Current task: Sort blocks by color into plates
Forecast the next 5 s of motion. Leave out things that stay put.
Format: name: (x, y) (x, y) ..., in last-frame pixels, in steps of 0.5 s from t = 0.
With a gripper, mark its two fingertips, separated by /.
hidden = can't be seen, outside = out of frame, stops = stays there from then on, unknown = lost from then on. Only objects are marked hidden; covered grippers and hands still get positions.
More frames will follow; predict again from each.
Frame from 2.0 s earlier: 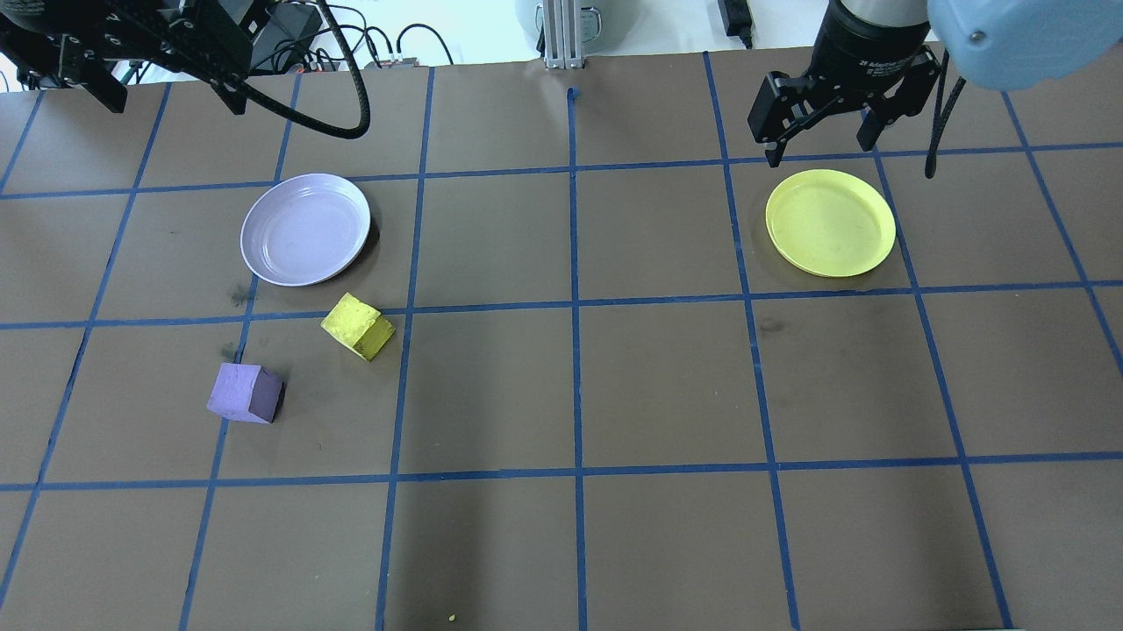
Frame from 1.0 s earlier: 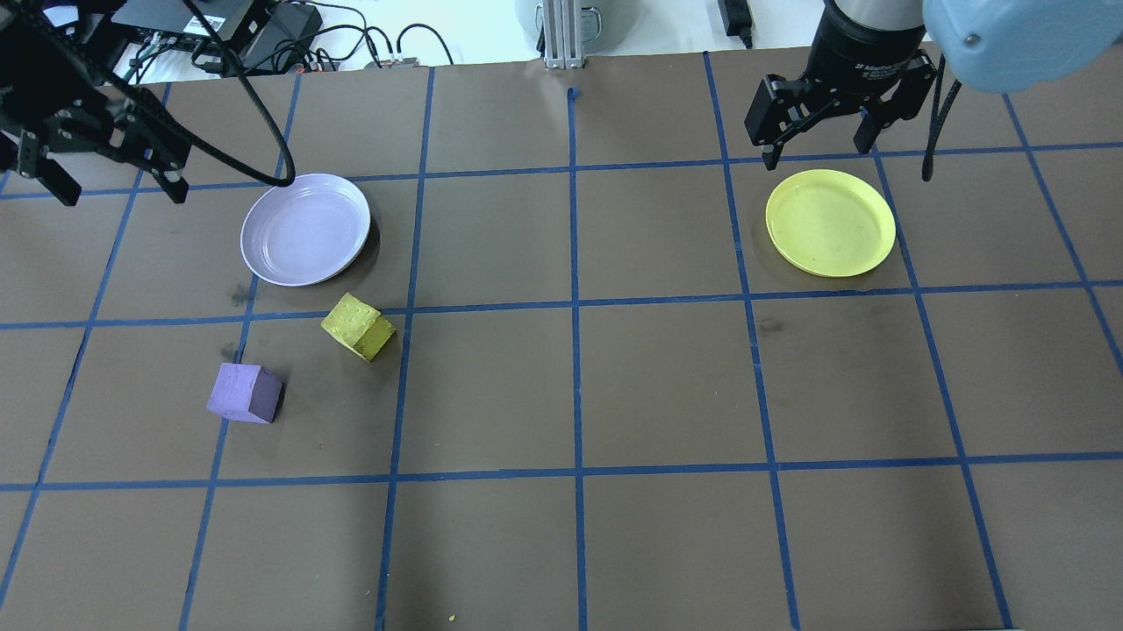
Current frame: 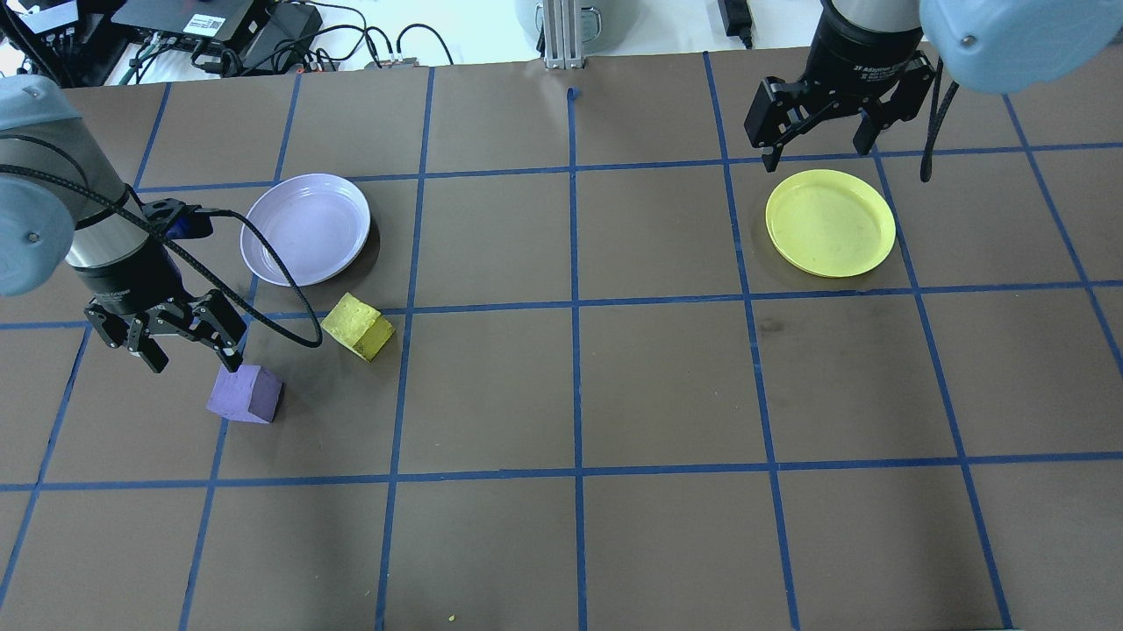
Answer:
purple block: (244, 393) (244, 393) (244, 393) (245, 393) (247, 395) (231, 364) (219, 272) (257, 207) (271, 204) (289, 208) (291, 209)
robot's left gripper: (163, 367)/(234, 366) (170, 376)/(237, 373) (195, 392)/(259, 387) (223, 401)/(255, 398) (237, 399)/(243, 398) (216, 375)/(228, 375) (200, 277)/(214, 276) (244, 210)/(260, 209) (238, 206)/(289, 203) (242, 211)/(297, 209) (228, 200)/(288, 196)

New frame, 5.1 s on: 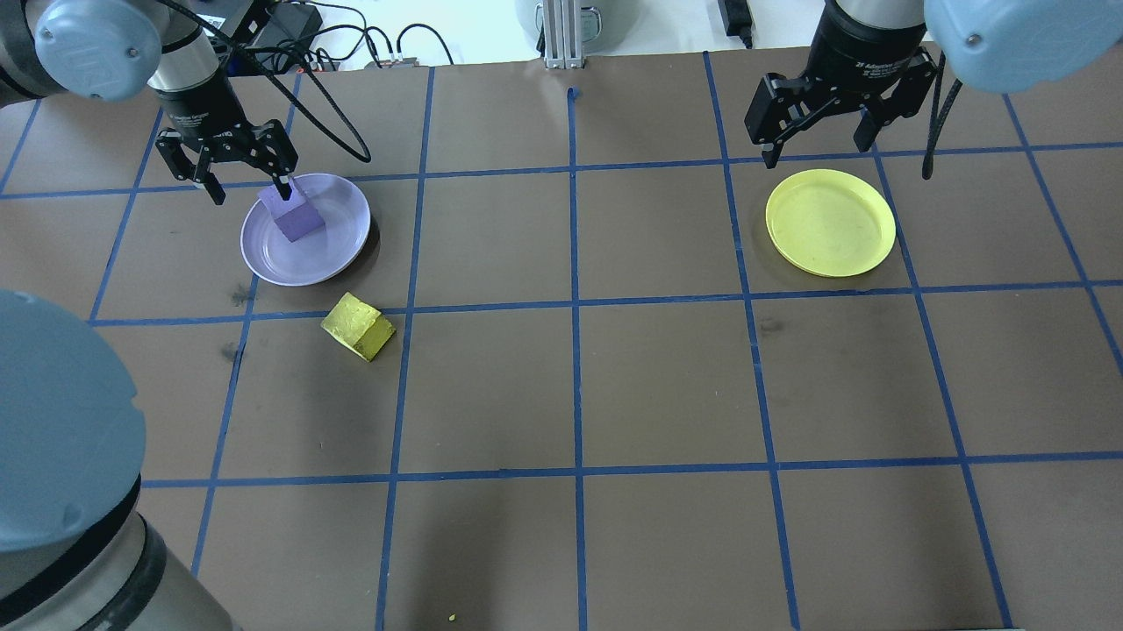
yellow block: (358, 326) (358, 326) (358, 326) (358, 326) (358, 326) (368, 324) (386, 320) (480, 304) (569, 338) (599, 343) (614, 331)
robot's left gripper: (225, 200)/(286, 196) (288, 232)/(340, 253) (318, 267)/(360, 297) (330, 295)/(370, 324) (338, 307)/(373, 332) (357, 319)/(359, 321) (382, 317)/(382, 317) (483, 295)/(483, 295) (575, 334)/(575, 334) (578, 340)/(626, 333) (580, 326)/(645, 316)
robot's right gripper: (771, 161)/(857, 146) (770, 160)/(856, 146) (769, 162)/(854, 147) (769, 162)/(854, 148) (769, 162)/(854, 148) (770, 162)/(854, 148) (770, 162)/(854, 148) (770, 161)/(855, 148) (757, 160)/(842, 150) stops

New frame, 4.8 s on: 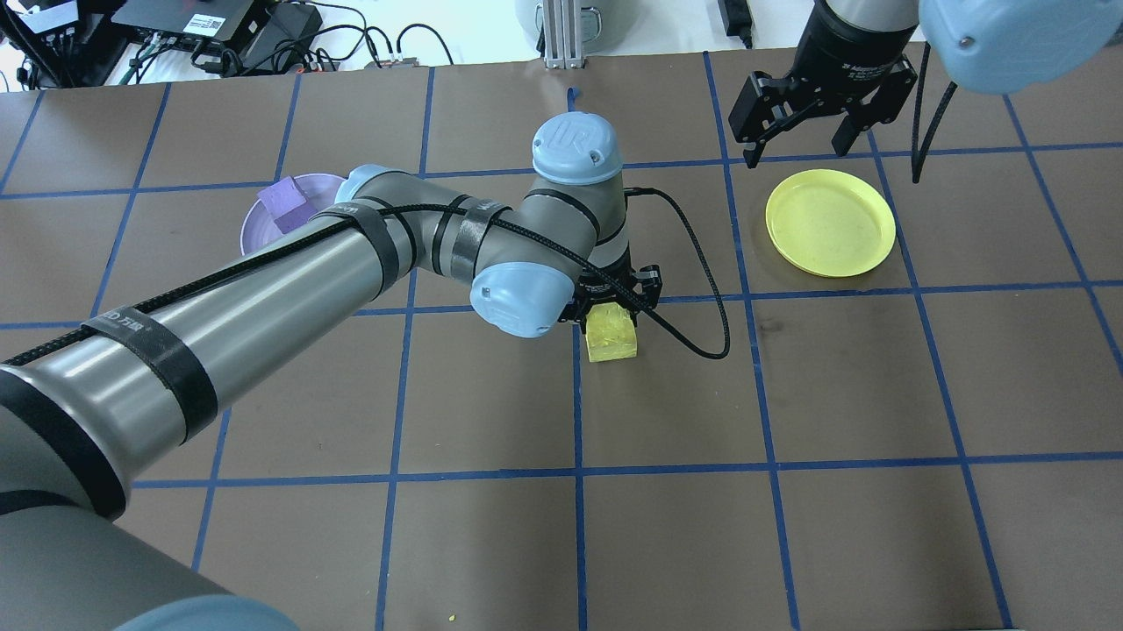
yellow block: (611, 331) (621, 330) (621, 330) (621, 330) (621, 330) (621, 330) (621, 330) (621, 330) (621, 330) (618, 321) (637, 267)
robot's left gripper: (579, 327)/(644, 318) (579, 317)/(645, 307) (470, 268)/(540, 259) (270, 210)/(353, 205) (195, 154)/(285, 138) (202, 140)/(295, 125) stops
robot's right gripper: (752, 161)/(835, 150) (755, 160)/(838, 150) (758, 164)/(841, 154) (747, 186)/(834, 196) (691, 230)/(770, 246) (620, 264)/(691, 275) (609, 291)/(676, 300) (593, 296)/(656, 304) (603, 320)/(648, 325) (624, 325)/(624, 325) (624, 276)/(624, 276)

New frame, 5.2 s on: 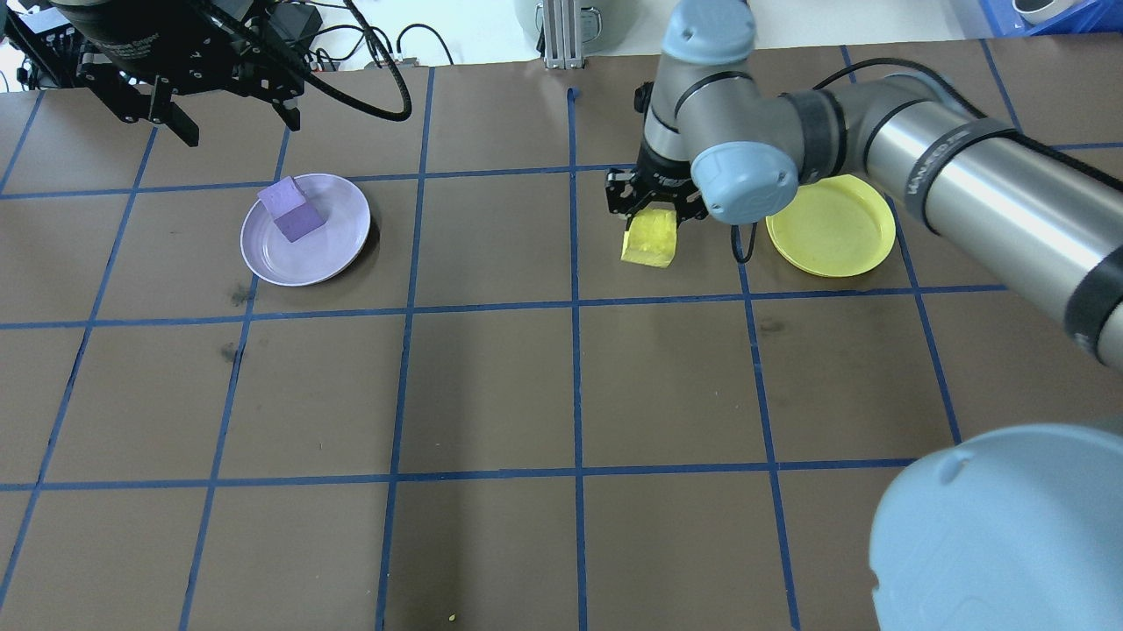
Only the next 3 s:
yellow block: (649, 237) (766, 170) (821, 180) (836, 203) stops
robot's right gripper: (649, 232)/(649, 232) (764, 161)/(764, 161) (817, 171)/(826, 167) (808, 203)/(863, 179) (819, 186)/(879, 162) (820, 157)/(897, 143) (802, 179)/(889, 164)

